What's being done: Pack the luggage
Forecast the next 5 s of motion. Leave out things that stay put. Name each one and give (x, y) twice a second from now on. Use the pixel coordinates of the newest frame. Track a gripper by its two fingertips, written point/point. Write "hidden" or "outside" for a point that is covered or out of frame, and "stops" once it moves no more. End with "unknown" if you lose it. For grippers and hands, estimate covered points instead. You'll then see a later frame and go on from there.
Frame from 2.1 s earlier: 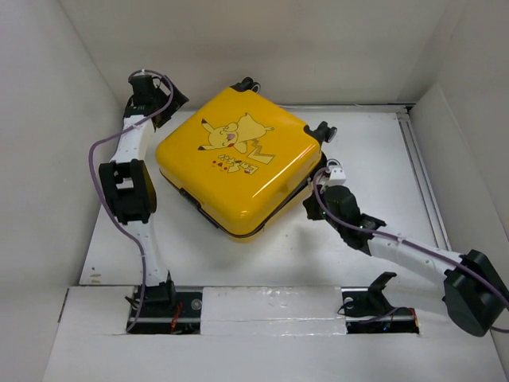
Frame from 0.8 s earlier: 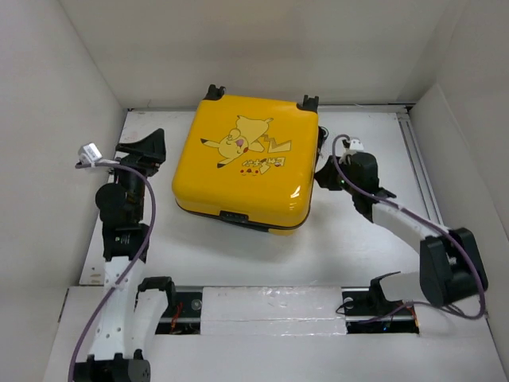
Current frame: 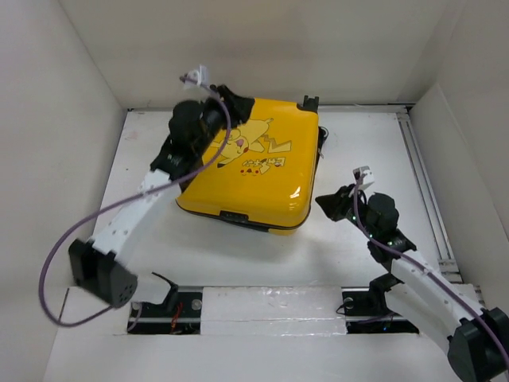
yellow Pikachu suitcase: (247, 162) (247, 162) (247, 162) (247, 161) (243, 160) (245, 158) (248, 153) (248, 152) (249, 152) (251, 153) (255, 151)
robot's left gripper: (241, 100)/(253, 98) (282, 237)/(293, 242) (248, 257)/(259, 257) (239, 231)/(252, 228) (241, 230)/(254, 229) (246, 227)/(260, 226) (262, 220)/(276, 220) (237, 202)/(258, 201) (173, 160)/(191, 143) (159, 170)/(171, 151) (181, 160)/(193, 144)
robot's right gripper: (315, 198)/(317, 197) (309, 217)/(315, 215) (305, 215)/(311, 212) (304, 211)/(311, 207) (297, 211)/(297, 211) (296, 223)/(296, 223) (278, 229)/(278, 229) (276, 226)/(276, 226) (298, 216)/(298, 216) (288, 233)/(299, 228) (285, 221)/(295, 217)

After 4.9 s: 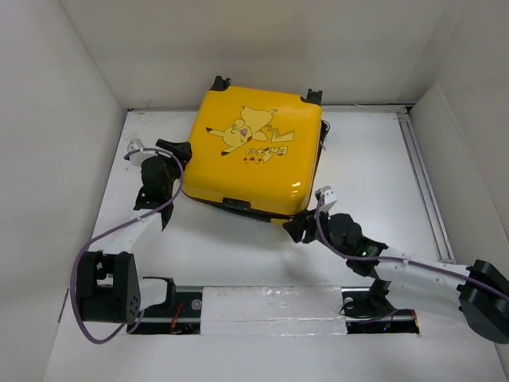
yellow Pikachu suitcase: (253, 152) (266, 147) (264, 146) (261, 148) (268, 156) (270, 149) (272, 144) (263, 146) (235, 153) (217, 156) (218, 156)
robot's left gripper: (178, 160)/(189, 144) (197, 163)/(209, 149) (195, 164)/(208, 150) (187, 172)/(207, 156) (190, 159)/(210, 142) (187, 157)/(190, 153) (204, 154)/(207, 151) (198, 174)/(199, 172) (243, 166)/(246, 164) (165, 112)/(175, 98) (134, 115)/(144, 103)
robot's right gripper: (283, 223)/(292, 219) (300, 211)/(302, 211) (283, 215)/(283, 215) (276, 223)/(276, 223) (320, 210)/(328, 208) (348, 158)/(348, 158) (334, 145)/(340, 147) (322, 147)/(328, 146) (287, 173)/(292, 170) (295, 178)/(301, 176) (297, 182)/(303, 181)

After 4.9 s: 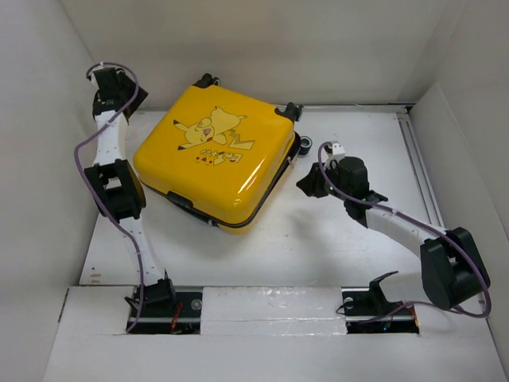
yellow Pikachu suitcase: (217, 156) (228, 159) (251, 162) (252, 166) (251, 168) (251, 172) (250, 175) (251, 176) (251, 176) (251, 176) (257, 166)
robot's left gripper: (137, 106)/(147, 95) (175, 157)/(183, 147) (189, 187)/(195, 176) (184, 175)/(191, 165) (182, 171)/(188, 161) (174, 182)/(180, 172) (165, 202)/(178, 178) (149, 195)/(157, 168) (157, 190)/(158, 188) (183, 214)/(184, 212) (201, 212)/(202, 210)
robot's right gripper: (297, 183)/(303, 182) (293, 166)/(301, 166) (306, 146)/(315, 146) (305, 150)/(313, 149) (307, 161)/(317, 160) (315, 154)/(329, 153) (318, 155)/(324, 155) (309, 160)/(309, 160) (293, 212)/(294, 211) (297, 235)/(301, 233) (313, 209)/(318, 207)

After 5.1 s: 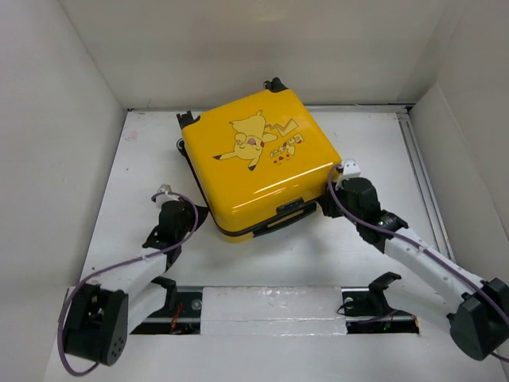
yellow Pikachu suitcase: (259, 162) (261, 160) (262, 158) (263, 159) (272, 159) (282, 158) (286, 155) (286, 155) (286, 155) (279, 152) (259, 145)
robot's left gripper: (206, 209)/(207, 208) (208, 206)/(209, 205) (210, 219)/(212, 218) (224, 225)/(226, 224) (229, 228)/(231, 227) (232, 225)/(242, 223) (189, 157)/(198, 138) (201, 132)/(203, 112) (205, 124)/(204, 111) (199, 125)/(198, 115) (175, 165)/(175, 155)
robot's right gripper: (318, 201)/(323, 199) (322, 196)/(330, 195) (314, 198)/(321, 196) (314, 198)/(314, 198) (274, 236)/(274, 236) (257, 236)/(257, 236) (271, 234)/(271, 234) (268, 235)/(268, 235) (268, 235)/(268, 235) (271, 234)/(271, 234) (305, 209)/(305, 209)

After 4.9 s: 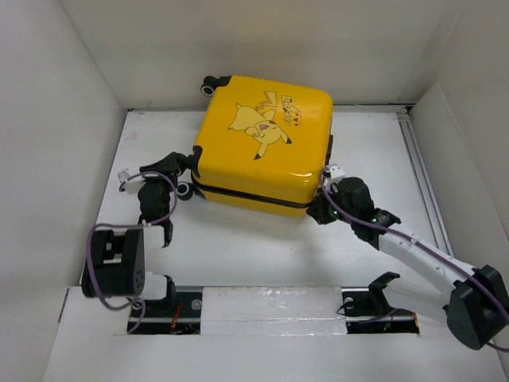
yellow Pikachu suitcase: (262, 146) (254, 147) (261, 152) (276, 148) (303, 134) stops
robot's left gripper: (175, 163)/(175, 153) (164, 174)/(166, 165) (169, 180)/(175, 171) (188, 179)/(194, 171) (248, 182)/(257, 177) (254, 188)/(273, 180) (202, 138)/(208, 119) (220, 117)/(221, 97) (223, 110)/(222, 92) (223, 102)/(223, 89) (204, 127)/(204, 125)
robot's right gripper: (304, 211)/(304, 211) (299, 199)/(299, 199) (301, 225)/(301, 225) (260, 208)/(260, 208) (272, 205)/(272, 205) (275, 203)/(275, 203) (277, 204)/(277, 204) (277, 204)/(277, 204) (276, 205)/(276, 205) (276, 205)/(276, 205) (286, 203)/(286, 203)

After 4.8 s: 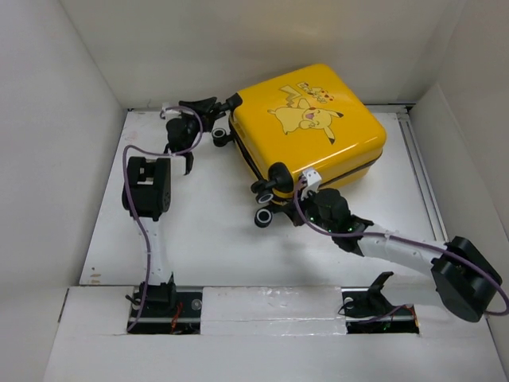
yellow Pikachu suitcase: (304, 135) (310, 134) (316, 135) (316, 135) (316, 135) (316, 135) (316, 136) (317, 138) (295, 140) (287, 142) (294, 141)
robot's left gripper: (215, 111)/(214, 99) (211, 164)/(211, 162) (214, 143)/(218, 130) (218, 137)/(223, 123) (228, 134)/(229, 120) (233, 126)/(233, 116) (234, 122)/(234, 112) (233, 123)/(232, 114) (214, 149)/(214, 141) (212, 163)/(212, 156) (219, 155)/(218, 146)
robot's right gripper: (280, 207)/(280, 207) (300, 197)/(300, 197) (336, 184)/(336, 184) (328, 189)/(330, 188) (324, 202)/(330, 201) (320, 207)/(328, 205) (319, 204)/(320, 204) (312, 210)/(312, 210) (320, 204)/(320, 204) (317, 205)/(317, 205) (303, 203)/(303, 203)

